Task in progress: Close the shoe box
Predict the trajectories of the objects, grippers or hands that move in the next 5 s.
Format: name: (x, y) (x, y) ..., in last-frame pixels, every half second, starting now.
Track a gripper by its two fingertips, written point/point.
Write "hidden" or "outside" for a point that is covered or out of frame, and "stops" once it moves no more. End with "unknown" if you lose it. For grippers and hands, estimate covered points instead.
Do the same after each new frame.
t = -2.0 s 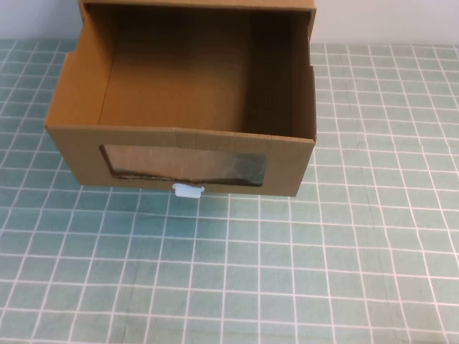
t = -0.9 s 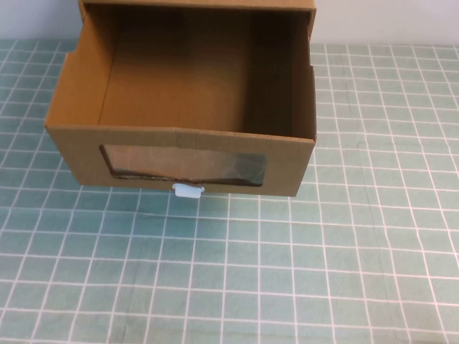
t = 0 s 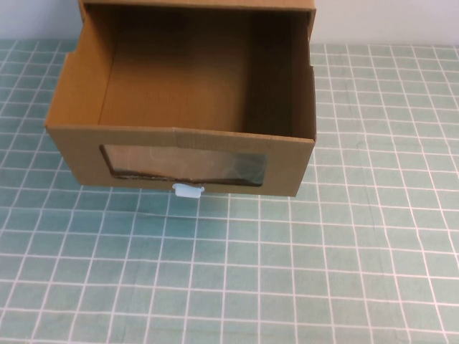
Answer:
brown cardboard shoe box drawer: (184, 99) (184, 99) (184, 99) (184, 99) (184, 99) (184, 99) (184, 99) (185, 97) (189, 87) (189, 83) (189, 78)
robot's right gripper: outside outside outside outside (409, 114)/(410, 114) (280, 128)/(280, 128) (168, 223)/(168, 223) (181, 196)/(181, 195) (201, 161)/(201, 161) (177, 167)/(177, 167) (205, 96)/(205, 96)

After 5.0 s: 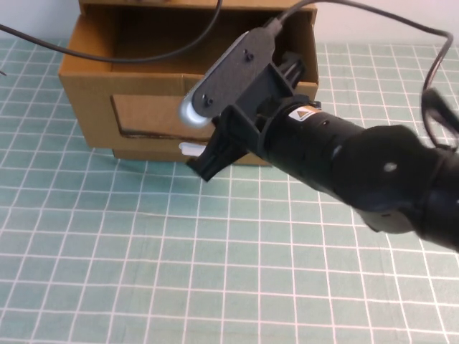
brown cardboard shoe box drawer: (189, 78) (191, 72) (191, 70) (191, 70) (192, 66) (193, 62) (194, 58) (195, 60) (196, 62) (196, 59) (196, 57)
robot's right gripper: (205, 96)/(205, 96) (195, 77)/(195, 77) (186, 109)/(186, 109) (199, 155)/(199, 155) (203, 111)/(203, 111) (200, 95)/(200, 95) (191, 125)/(191, 125) (206, 106)/(206, 106) (202, 88)/(202, 88) (192, 110)/(192, 110) (193, 102)/(193, 102)

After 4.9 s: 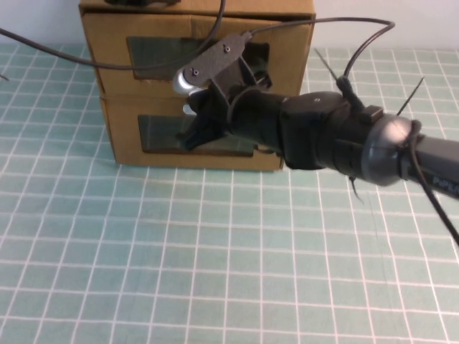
robot's left gripper: outside outside outside (49, 33)/(50, 33) outside outside outside outside outside stops
robot's right gripper: (197, 103)/(197, 103) (193, 93)/(193, 93) (289, 97)/(289, 97) outside outside outside outside outside outside outside outside

